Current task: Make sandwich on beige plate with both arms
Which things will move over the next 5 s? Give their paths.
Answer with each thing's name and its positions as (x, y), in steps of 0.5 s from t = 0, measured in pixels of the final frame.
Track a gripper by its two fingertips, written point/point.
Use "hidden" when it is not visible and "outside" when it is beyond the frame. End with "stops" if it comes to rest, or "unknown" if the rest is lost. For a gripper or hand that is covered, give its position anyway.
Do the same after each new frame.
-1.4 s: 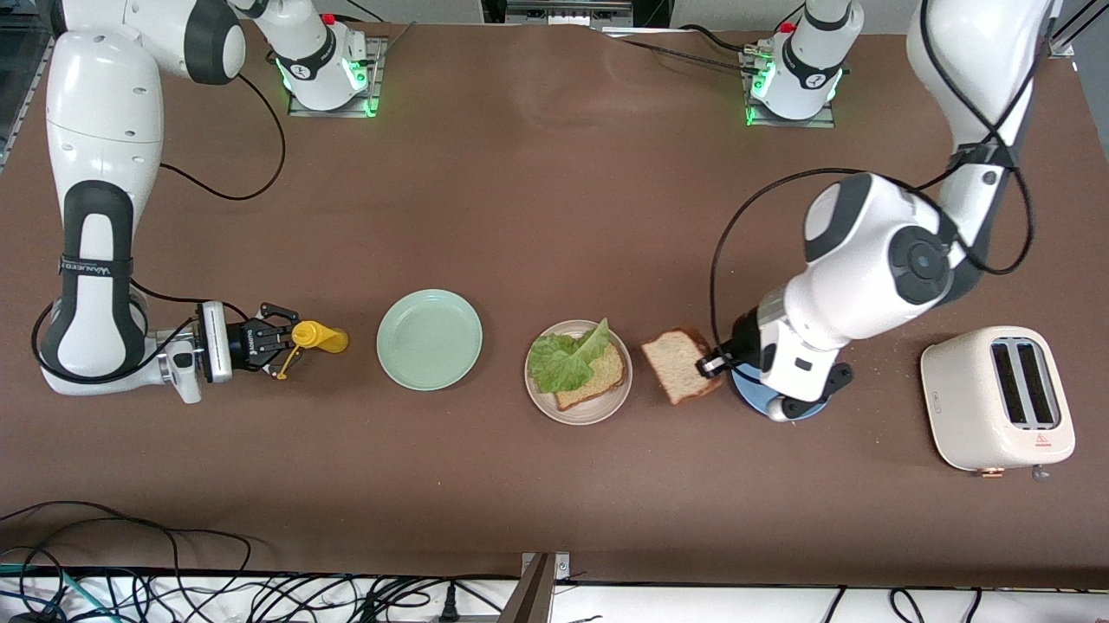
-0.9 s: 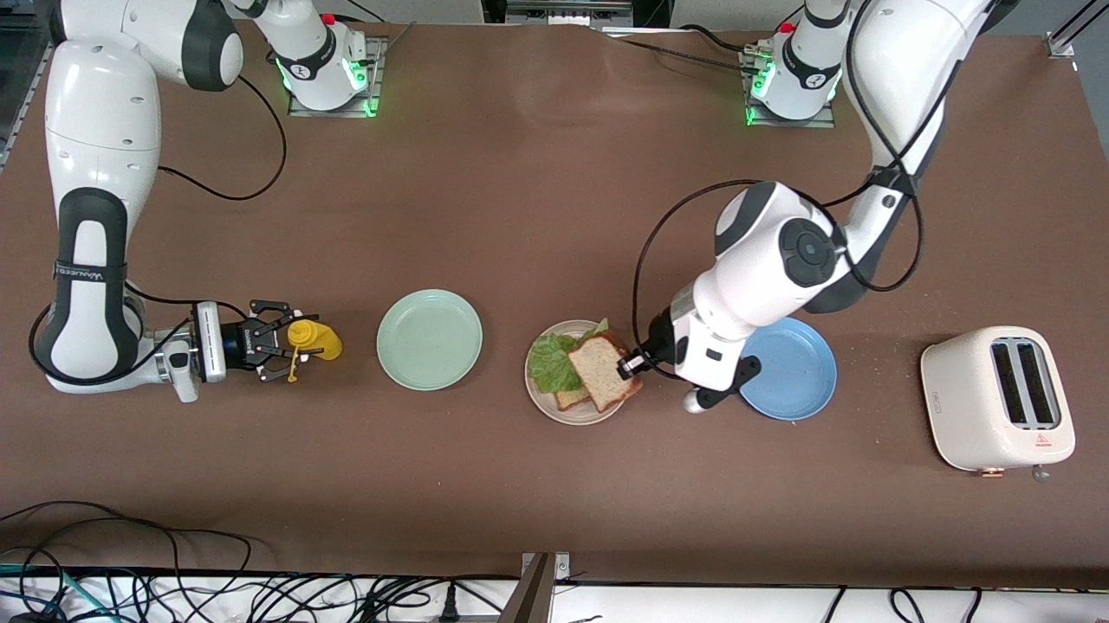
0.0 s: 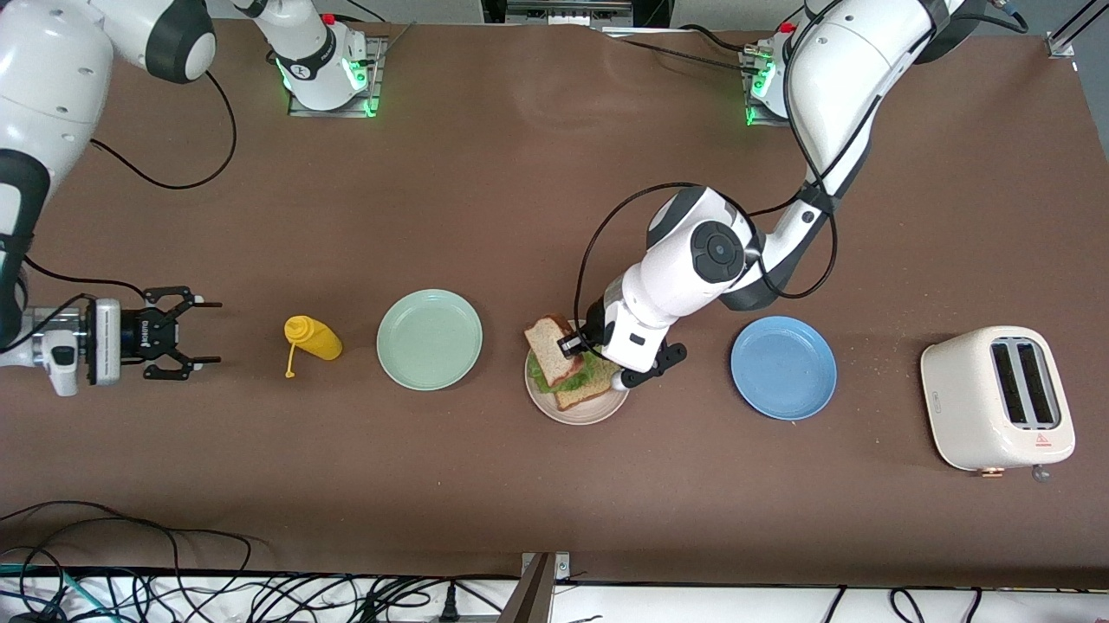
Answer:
bread slice: (554, 350) (556, 353) (562, 358) (567, 359) (572, 360) (576, 360) stops
robot's left gripper: (565, 351)/(568, 349) (568, 355)/(572, 353) (575, 361)/(579, 359) (574, 360)/(580, 357) (588, 367)/(605, 357) (594, 366)/(616, 354) (593, 371)/(631, 352) (619, 395)/(657, 372) (710, 416)/(753, 392) (820, 398)/(877, 385) (888, 365)/(952, 360)
robot's right gripper: (220, 357)/(221, 306) (211, 354)/(224, 308) (246, 351)/(272, 327) (232, 332)/(261, 309) (199, 268)/(252, 255) (144, 213)/(209, 211) (109, 190)/(171, 193) (123, 183)/(181, 179) (123, 185)/(181, 180) (103, 188)/(171, 187) (89, 188)/(159, 188)

